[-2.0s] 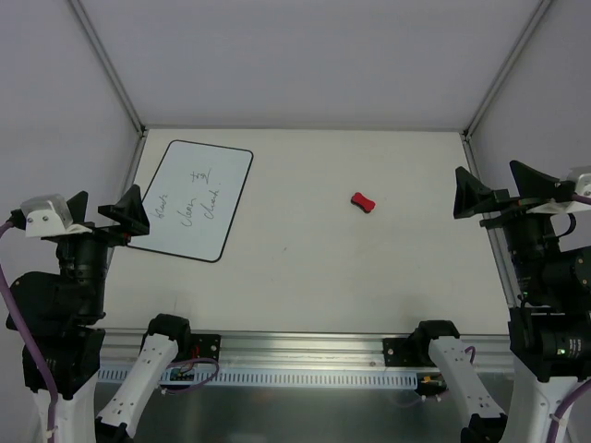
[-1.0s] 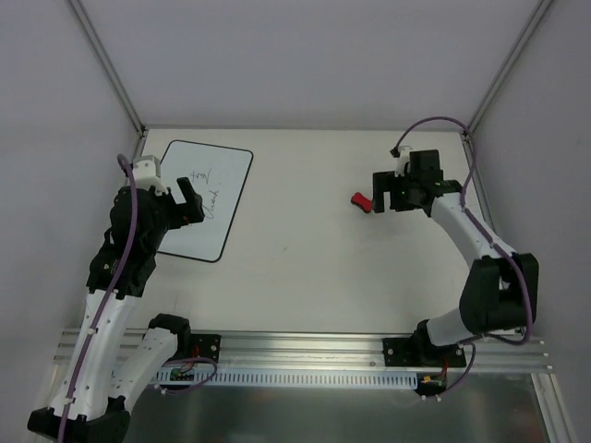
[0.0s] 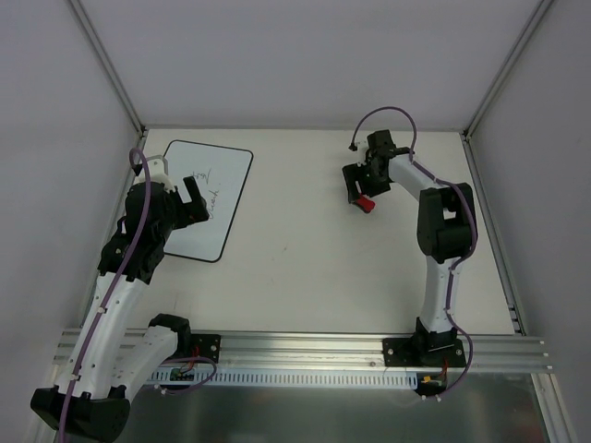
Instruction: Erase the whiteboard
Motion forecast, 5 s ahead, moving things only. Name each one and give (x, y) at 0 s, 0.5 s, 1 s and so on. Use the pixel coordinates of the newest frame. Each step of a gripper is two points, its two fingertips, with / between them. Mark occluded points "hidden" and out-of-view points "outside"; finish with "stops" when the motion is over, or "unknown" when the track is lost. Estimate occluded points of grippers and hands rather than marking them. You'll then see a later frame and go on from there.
black-framed whiteboard: (192, 200) (192, 200) (192, 200) (192, 200) (192, 200) (192, 200) (192, 200) (192, 200) (192, 200) (217, 204) (247, 209)
red eraser: (363, 202) (363, 203) (363, 203) (362, 203) (351, 208) (338, 216) (329, 226) (330, 229) (331, 231) stops
robot's left gripper: (169, 207)/(203, 199) (168, 208)/(203, 200) (167, 208)/(202, 200) (175, 210)/(209, 202) (167, 180)/(196, 167) (143, 174)/(169, 161) (145, 185)/(169, 172) (144, 188)/(167, 172) (144, 187)/(154, 177) (156, 185)/(161, 179) (206, 191)/(210, 186)
robot's right gripper: (350, 201)/(369, 195) (352, 207)/(370, 203) (357, 204)/(369, 201) (360, 203)/(367, 202) (353, 210)/(360, 208) (336, 217)/(342, 215) (328, 228)/(334, 225) (329, 229)/(335, 227) (331, 232)/(336, 230) (332, 233)/(338, 230) (336, 234)/(342, 231)

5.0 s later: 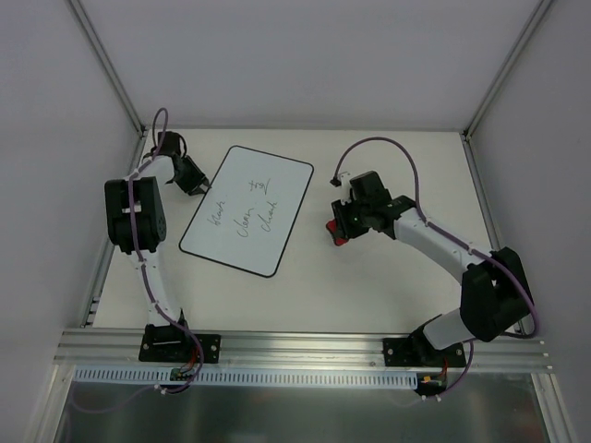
black-framed whiteboard: (249, 209) (307, 224) (331, 231) (333, 230) (336, 230) (341, 228) stops
red eraser: (336, 233) (342, 234) (347, 234) (342, 235) (335, 236) (345, 236) (342, 249) (356, 254) (339, 241) (320, 230) (312, 242)
robot's left gripper: (206, 191)/(210, 186) (261, 206)/(266, 204) (271, 217)/(284, 213) (270, 260)/(277, 260) (285, 262)/(286, 262) (292, 263)/(293, 263) stops
robot's right gripper: (336, 233)/(342, 231) (341, 235)/(347, 232) (346, 235)/(352, 233) (346, 236)/(352, 234) (338, 236)/(343, 234) (348, 235)/(355, 234) (336, 251)/(342, 250) (357, 253)/(363, 255) (337, 241)/(343, 241) (309, 225)/(315, 224) (311, 251)/(317, 250)

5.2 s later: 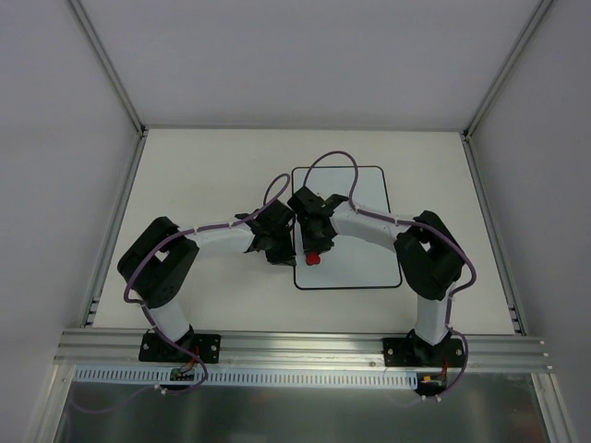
red eraser: (312, 254) (332, 249) (323, 244) (353, 225) (339, 213) (340, 216) (358, 226) (365, 241) (362, 237) (365, 241) (370, 244)
robot's right gripper: (309, 254)/(315, 253) (340, 248)/(346, 249) (314, 242)/(320, 242) (352, 221)/(358, 222) (348, 209)/(353, 209) (303, 219)/(308, 219) (373, 226)/(379, 228) (362, 240)/(368, 242) (347, 223)/(352, 225) (367, 243)/(372, 246) (375, 252)/(380, 254)

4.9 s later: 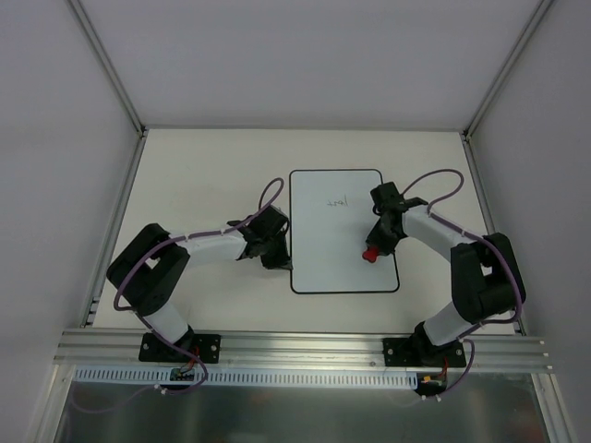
red eraser: (373, 251) (362, 224) (345, 207) (322, 201) (342, 196) (339, 208) (396, 205) (404, 213) stops
robot's left gripper: (289, 267)/(289, 267) (281, 272)/(281, 272) (281, 272)/(282, 271) (281, 272)/(282, 271) (282, 272)/(282, 272) (282, 271)/(282, 271) (277, 261)/(280, 261) (263, 233)/(287, 230) (220, 206)/(254, 201) (148, 176)/(190, 170) (56, 171)/(109, 158)
robot's right gripper: (372, 249)/(377, 252) (362, 217)/(368, 219) (329, 206)/(335, 206) (316, 203)/(321, 203) (355, 192)/(360, 193) (328, 214)/(333, 214) (398, 201)/(404, 202) (402, 213)/(412, 214) (396, 214)/(425, 219) (454, 161)/(497, 170) (509, 177)/(568, 189)

